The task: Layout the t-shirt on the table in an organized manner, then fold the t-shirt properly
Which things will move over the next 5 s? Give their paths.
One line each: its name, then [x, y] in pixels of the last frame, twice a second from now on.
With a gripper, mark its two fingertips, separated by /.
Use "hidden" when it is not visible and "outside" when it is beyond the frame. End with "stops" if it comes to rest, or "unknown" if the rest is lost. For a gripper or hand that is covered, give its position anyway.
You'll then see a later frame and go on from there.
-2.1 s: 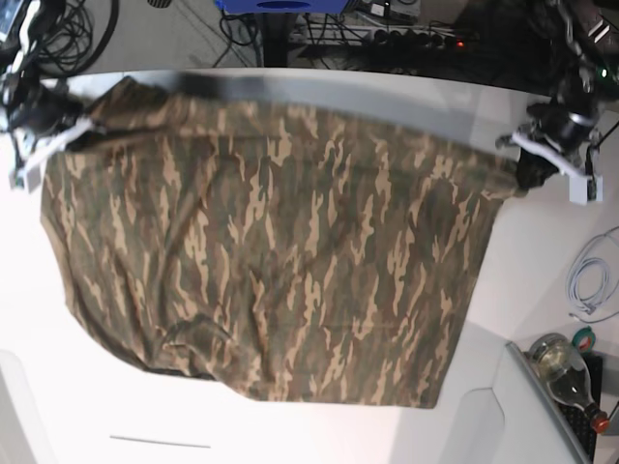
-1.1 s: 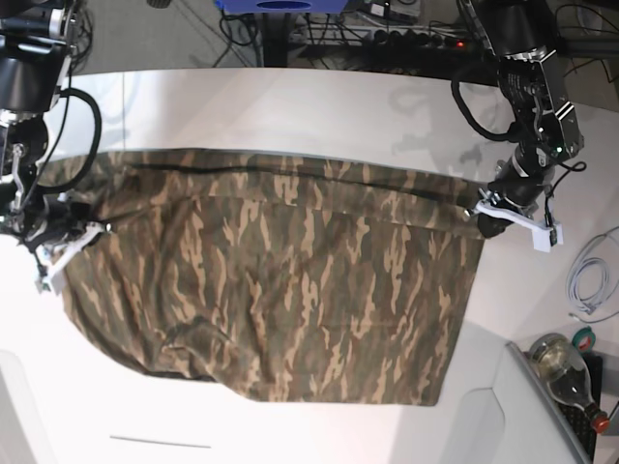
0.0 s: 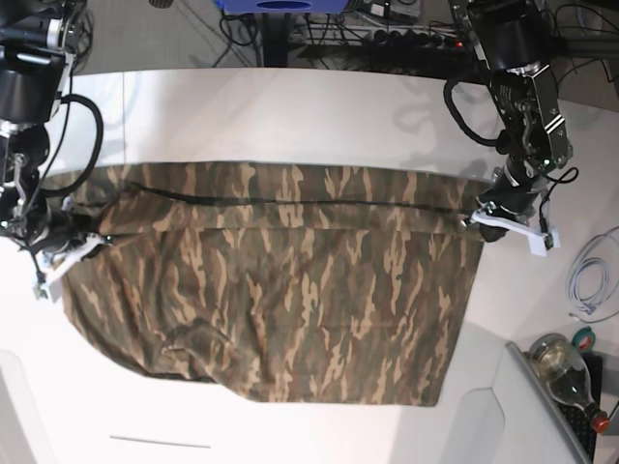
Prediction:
camouflage t-shirt: [272, 276] [270, 276] [270, 276] [270, 276] [270, 276] [270, 276] [272, 276] [277, 279] [277, 273] [242, 354] [198, 437]
robot's left gripper: [489, 239]/[488, 239] [517, 251]/[480, 268] [522, 169]/[484, 185] [498, 194]/[467, 215] [483, 194]/[472, 201] [475, 194]/[474, 195] [476, 194]/[475, 194] [513, 235]/[512, 236] [512, 247]/[511, 247] [454, 462]/[452, 462] outside
robot's right gripper: [93, 257]/[92, 257] [44, 276]/[21, 261] [63, 182]/[40, 166] [78, 160]/[61, 143] [78, 160]/[61, 143] [79, 167]/[62, 138] [72, 201]/[67, 187] [48, 230]/[48, 229] [42, 241]/[41, 240] [26, 424]/[25, 423] outside

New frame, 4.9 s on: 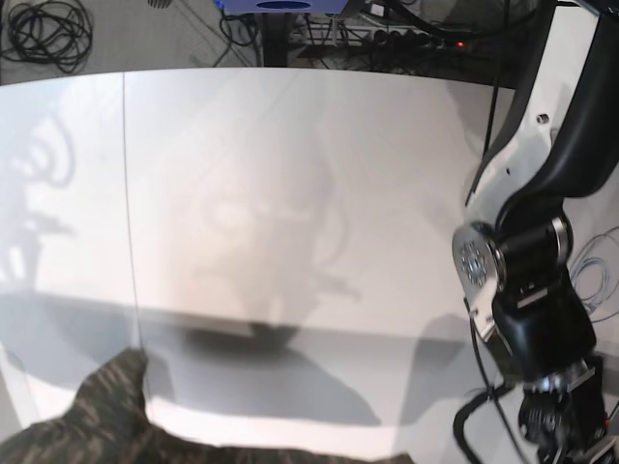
camouflage t-shirt: [184, 459] [253, 348] [242, 276] [255, 243] [261, 226] [263, 220] stops
robot's left gripper: outside [486, 329]/[484, 329] [465, 217]/[464, 217] [494, 159]/[492, 159] [494, 125]/[493, 125] [494, 120]/[493, 121] [520, 123]/[487, 131] [616, 150]/[591, 167] [516, 214]/[516, 214] [543, 200]/[543, 200] [545, 202]/[544, 202]
robot's right gripper: outside [21, 296]/[20, 295] [50, 172]/[49, 172] [59, 127]/[58, 127] [63, 111]/[63, 110] [64, 106]/[63, 106] [70, 125]/[46, 103] [3, 138]/outside [36, 286]/[11, 262] [51, 265]/[40, 258] [57, 264]/[56, 264]

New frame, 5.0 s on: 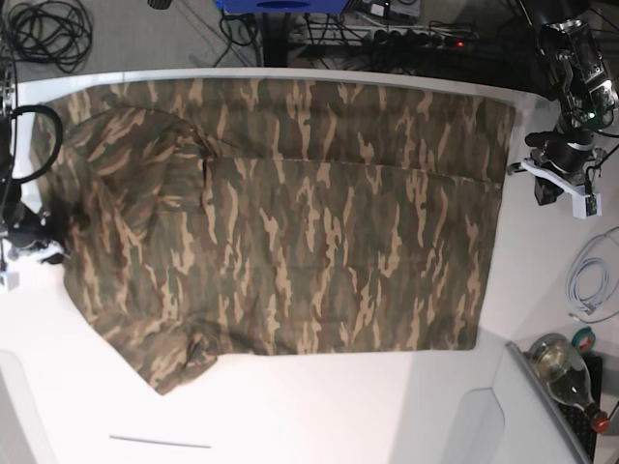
camouflage t-shirt: [264, 220] [269, 218] [283, 214] [285, 214] [286, 214] [287, 214] [288, 214] [288, 214] [288, 214] [287, 204] [285, 194]
robot's left gripper: [545, 202]/[544, 202] [542, 201]/[542, 201] [541, 202]/[541, 202] [550, 201]/[549, 201] [551, 202]/[550, 202] [552, 203]/[551, 203] [540, 259]/[503, 271] [497, 264]/[458, 271] [470, 267]/[469, 267] [496, 231]/[495, 231] [502, 191]/[484, 189]
robot's right gripper: [57, 264]/[56, 264] [57, 251]/[56, 250] [83, 208]/[68, 198] [108, 271]/[82, 256] [111, 277]/[86, 263] [99, 275]/[98, 275] [117, 289]/[115, 289] [117, 284]/[116, 284] [118, 279]/[116, 279] stops

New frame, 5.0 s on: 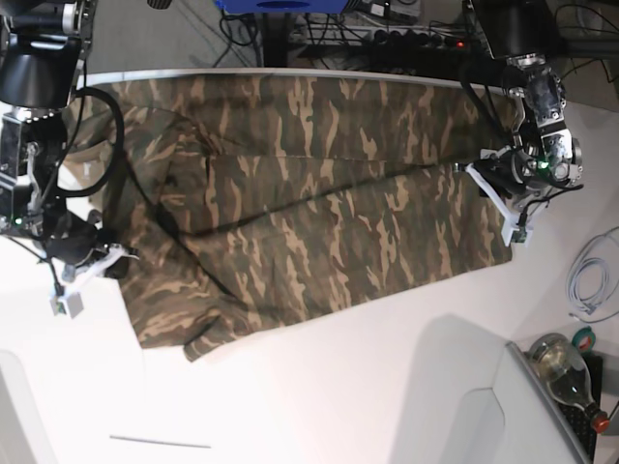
camouflage t-shirt: [285, 194] [285, 194] [285, 194] [286, 195] [286, 195] [284, 205] [280, 218] [277, 212] [272, 201] [268, 187] [265, 170]
robot's left gripper: [502, 191]/[484, 189] [562, 248]/[523, 254] [537, 239]/[502, 248] [518, 253]/[484, 265] [501, 256]/[500, 257] [493, 351]/[492, 351] [491, 369]/[490, 369] [489, 353]/[488, 353] [501, 319]/[500, 319] [508, 282]/[506, 282] [522, 234]/[521, 234]
robot's right gripper: [120, 278]/[118, 278] [120, 278]/[119, 277] [120, 278]/[118, 278] [119, 278]/[117, 278] [118, 278]/[117, 278] [91, 319]/[90, 318] [81, 339]/[80, 339] [83, 305]/[82, 305] [87, 293]/[85, 293] [67, 294]/[66, 294] [54, 255]/[53, 255]

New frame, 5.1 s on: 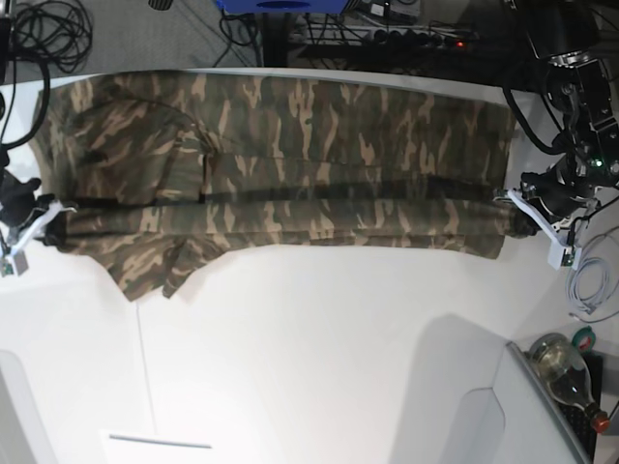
camouflage t-shirt: [265, 166] [266, 158] [266, 154] [266, 153] [266, 153] [266, 154] [265, 162] stops
robot's left gripper: [524, 230]/[522, 230] [519, 191]/[517, 190] [503, 163]/[502, 163] [502, 169]/[501, 169] [575, 192]/[548, 196] [488, 183]/[488, 183] [521, 205]/[520, 205] [616, 151]/[616, 151] [610, 146]/[609, 146] [610, 157]/[610, 157] [600, 167]/[600, 167]
robot's right gripper: [58, 249]/[56, 249] [57, 214]/[56, 214] [64, 200]/[63, 199] [77, 196]/[60, 194] [58, 222]/[32, 216] [57, 215]/[57, 215] [57, 274]/[50, 271] [136, 284]/[101, 281] [129, 283]/[128, 283] [106, 224]/[106, 224] [112, 136]/[112, 136]

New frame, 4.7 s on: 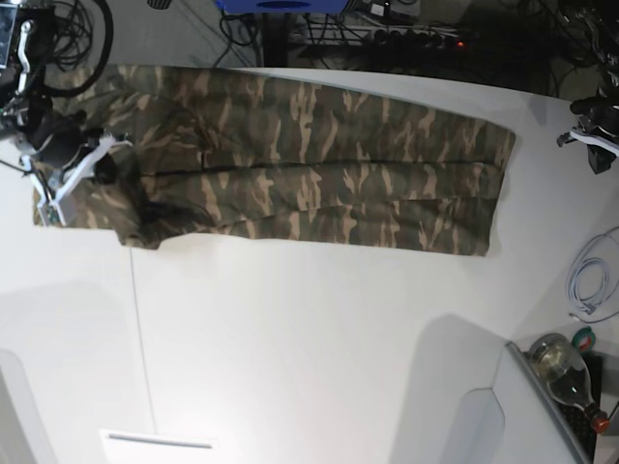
camouflage t-shirt: [267, 160] [269, 160] [269, 160] [269, 160] [269, 160] [269, 160] [282, 160] [304, 161] [311, 162] [290, 160] [285, 160]
robot's left gripper: [600, 168]/[600, 168] [597, 162]/[597, 162] [600, 159]/[600, 159] [601, 156]/[601, 156] [609, 177]/[593, 184] [543, 191]/[505, 199] [507, 201]/[474, 209] [533, 196]/[530, 197] [481, 213]/[478, 213] [353, 189]/[349, 188] [326, 188]/[323, 187]
robot's right gripper: [109, 188]/[109, 188] [113, 116]/[112, 116] [123, 115]/[98, 118] [152, 166]/[150, 166] [112, 201]/[110, 201] [117, 183]/[115, 182] [117, 182]/[115, 181] [116, 180]/[114, 179] [119, 171]/[117, 170] stops

